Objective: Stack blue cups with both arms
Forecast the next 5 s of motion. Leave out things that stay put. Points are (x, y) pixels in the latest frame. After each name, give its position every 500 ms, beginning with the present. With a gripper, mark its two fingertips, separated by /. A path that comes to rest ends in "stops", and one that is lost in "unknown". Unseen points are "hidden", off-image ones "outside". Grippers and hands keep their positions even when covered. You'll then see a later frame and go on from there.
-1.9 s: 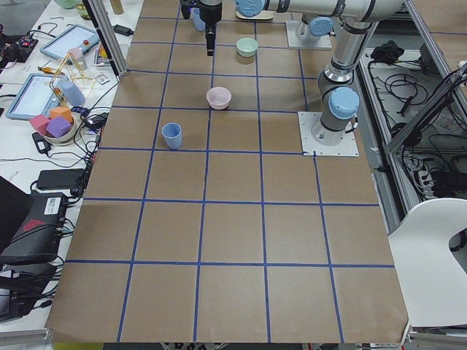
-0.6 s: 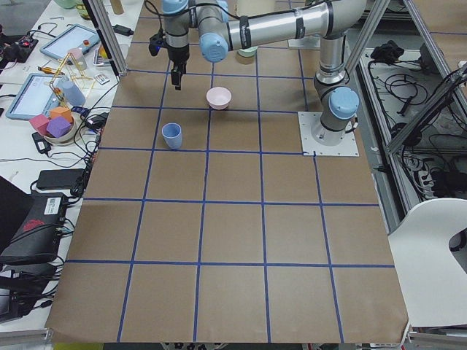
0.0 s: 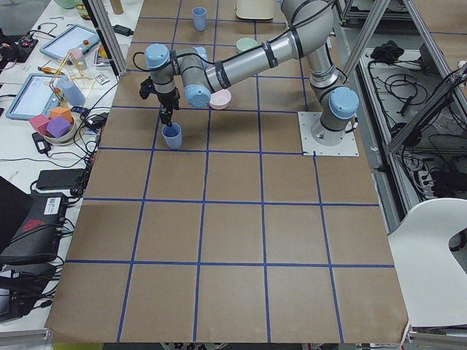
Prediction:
blue cup: (172, 136) (171, 131) (169, 127) (171, 113) (187, 76) (213, 64) (223, 63) (227, 64) stops
left gripper: (169, 128)/(164, 123) (169, 124)/(165, 120) (169, 120)/(165, 117) (172, 107)/(169, 105) (187, 70)/(185, 68) (213, 58)/(212, 55) (222, 57)/(222, 54) (227, 59)/(226, 55) (227, 60)/(226, 57) (216, 62)/(215, 58) (205, 63)/(205, 59)
right gripper: outside outside outside (198, 10)/(198, 7) (198, 13)/(198, 10) (198, 13)/(198, 10) (200, 10)/(199, 8) (202, 7)/(200, 5) (205, 6)/(203, 4) (210, 10)/(209, 8) (216, 14)/(215, 12)

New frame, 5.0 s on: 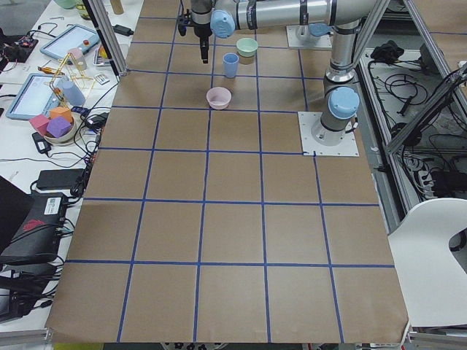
blue cup: hidden hidden (228, 40) (229, 47) (229, 48) (230, 53) stops
left gripper: (205, 63)/(205, 59) (211, 59)/(211, 55) (216, 55)/(216, 50) stops
right gripper: (216, 13)/(215, 11) (222, 23)/(220, 21) (228, 32)/(226, 30) (228, 38)/(226, 37) (228, 39)/(226, 38) (228, 40)/(225, 38) (226, 36)/(223, 34) (223, 27)/(219, 25) (221, 20)/(217, 18) (220, 13)/(216, 11) (220, 12)/(216, 10)

